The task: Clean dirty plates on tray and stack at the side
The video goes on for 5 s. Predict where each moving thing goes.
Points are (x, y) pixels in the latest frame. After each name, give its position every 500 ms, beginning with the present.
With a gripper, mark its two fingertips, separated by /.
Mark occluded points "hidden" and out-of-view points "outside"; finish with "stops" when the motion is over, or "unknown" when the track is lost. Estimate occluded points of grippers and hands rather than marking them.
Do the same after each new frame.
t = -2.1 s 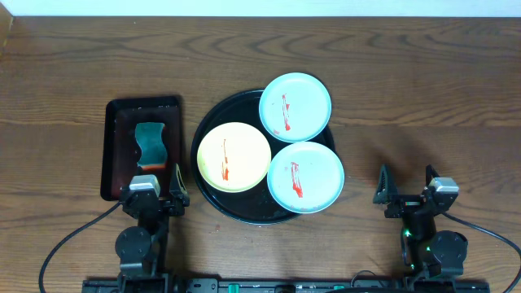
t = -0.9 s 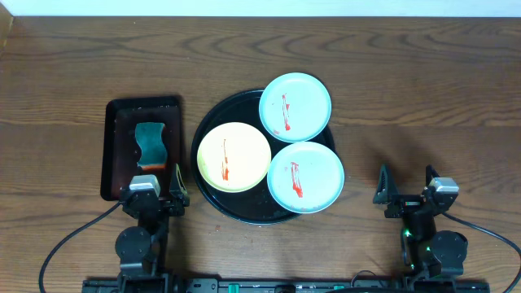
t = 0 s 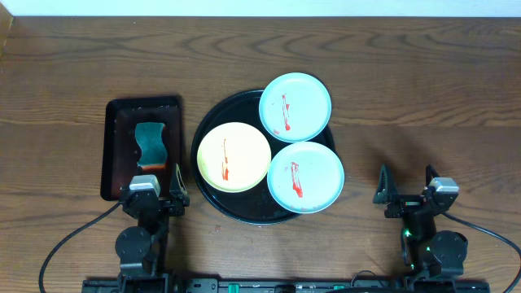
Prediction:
robot's left gripper: (142, 168)/(174, 166) (145, 167)/(178, 166) (152, 164)/(185, 165) (145, 147)/(180, 145) (148, 138)/(182, 135) (148, 136)/(181, 134) (113, 146)/(148, 136) (116, 154)/(148, 143) (116, 151)/(148, 142) (116, 149)/(148, 139) (117, 144)/(146, 136)
robot's right gripper: (384, 165)/(426, 166) (386, 164)/(427, 166) (374, 167)/(413, 162) (363, 147)/(400, 138) (353, 119)/(387, 115) (299, 124)/(333, 116) (251, 133)/(276, 127) (254, 153)/(268, 150) (256, 150)/(272, 148) (260, 145)/(276, 143) (266, 149)/(266, 149)

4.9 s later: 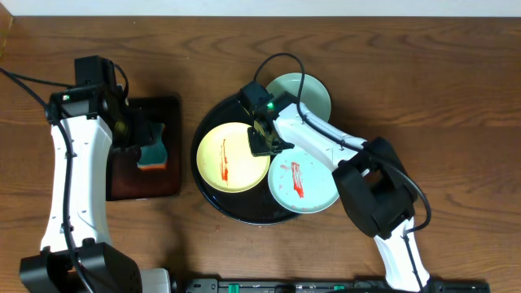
green and orange sponge: (151, 146) (151, 146) (151, 146) (149, 144) (147, 141) (193, 143) (212, 160) (232, 157) (226, 154) (225, 168) (219, 158)
robot's left gripper: (117, 147)/(146, 138) (126, 137)/(150, 133) (143, 149)/(159, 147) (154, 149)/(156, 149) (146, 139)/(148, 139) (191, 143)/(193, 142) (210, 158)/(212, 158) (233, 158)/(235, 158) (213, 153)/(215, 153) (231, 169)/(233, 169) (209, 158)/(211, 158)

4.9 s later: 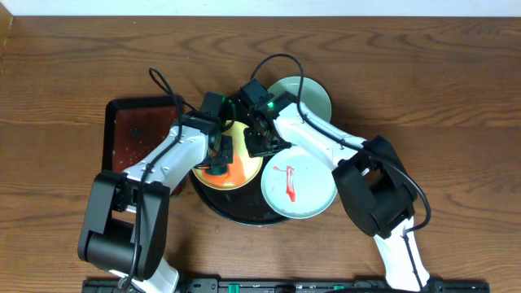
yellow plate: (227, 155) (227, 160) (226, 162) (233, 155) (242, 142) (243, 132) (241, 131) (248, 139) (303, 123) (355, 128) (371, 142)
green and orange sponge: (217, 158) (227, 156) (187, 143) (149, 140) (140, 145) stops
robot's left gripper: (212, 157)/(214, 157) (224, 166)/(226, 166) (178, 129)/(180, 129) (132, 144)/(134, 143) stops
robot's right gripper: (261, 151)/(261, 151) (261, 153)/(261, 153) (260, 153)/(260, 153) (257, 148)/(257, 148) (282, 129)/(282, 129) (271, 121)/(271, 121) (259, 122)/(259, 122) (274, 130)/(274, 130) (331, 111)/(331, 111) (402, 133)/(402, 133) (408, 153)/(409, 153)

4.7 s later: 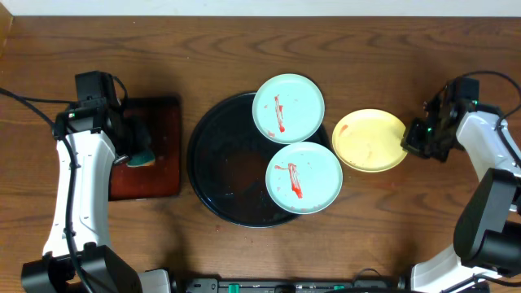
light green plate: (304, 177) (304, 177) (304, 177) (304, 177) (301, 177) (278, 177) (263, 178) (260, 178) stops
green and orange sponge: (140, 146) (140, 146) (140, 146) (140, 146) (140, 146) (140, 146) (164, 145) (198, 151) (225, 166) (242, 178) (250, 181)
robot's left gripper: (132, 145)/(134, 144) (132, 145)/(134, 144) (132, 145)/(134, 144) (132, 146)/(134, 144) (132, 146)/(134, 145) (132, 147)/(135, 146) (159, 142)/(161, 142) (196, 144)/(198, 143) (225, 166)/(227, 166) (236, 178)/(238, 178) (267, 186)/(269, 186)
robot's right gripper: (405, 147)/(405, 147) (402, 156)/(416, 162) (353, 149)/(364, 151) (329, 158)/(339, 158) (337, 166)/(337, 166) (308, 168)/(308, 168) (297, 170)/(297, 170) (296, 175)/(296, 175) stops

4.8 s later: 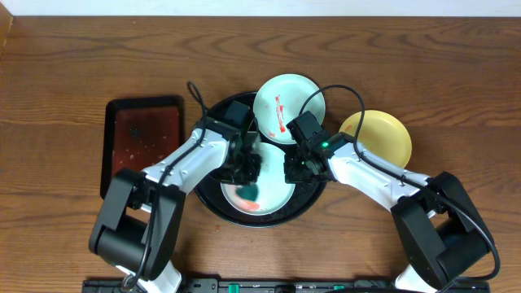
light green plate: (258, 179) (257, 178) (257, 178) (255, 176) (254, 174) (253, 175) (253, 175) (254, 178) (253, 176) (250, 175) (247, 176)
light green plate: (289, 108) (287, 109) (285, 109) (284, 109) (286, 110) (285, 110) (285, 110) (279, 110) stops
green and orange sponge: (248, 181) (253, 183) (258, 184) (258, 183) (251, 180) (264, 180) (247, 176) (258, 180) (242, 172) (216, 158) (191, 143)
robot's left gripper: (250, 182)/(252, 182) (257, 172)/(259, 172) (236, 173)/(238, 173) (260, 187)/(262, 187) (245, 183)/(247, 183) (264, 181)/(266, 181) (241, 175)/(243, 175) (256, 187)/(258, 187) (241, 171)/(243, 171) (217, 152)/(219, 152) (183, 138)/(186, 138)

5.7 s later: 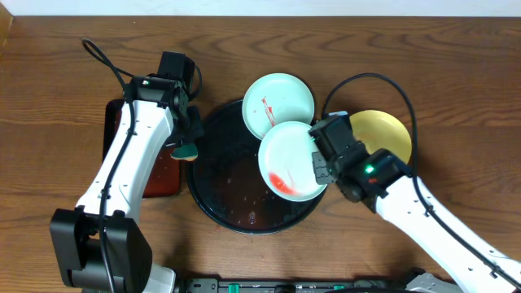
light green plate: (296, 161) (288, 152) (300, 135) (279, 160) (312, 158) (380, 142) (374, 143) stops
robot's right gripper: (330, 156)/(330, 156) (320, 147)/(320, 147) (326, 140)/(326, 140) (309, 152)/(309, 152) (338, 145)/(338, 145) (420, 149)/(420, 149) (407, 150)/(420, 156) (349, 100)/(368, 102) (307, 98)/(323, 96) (309, 107)/(312, 107) (307, 114)/(307, 114)

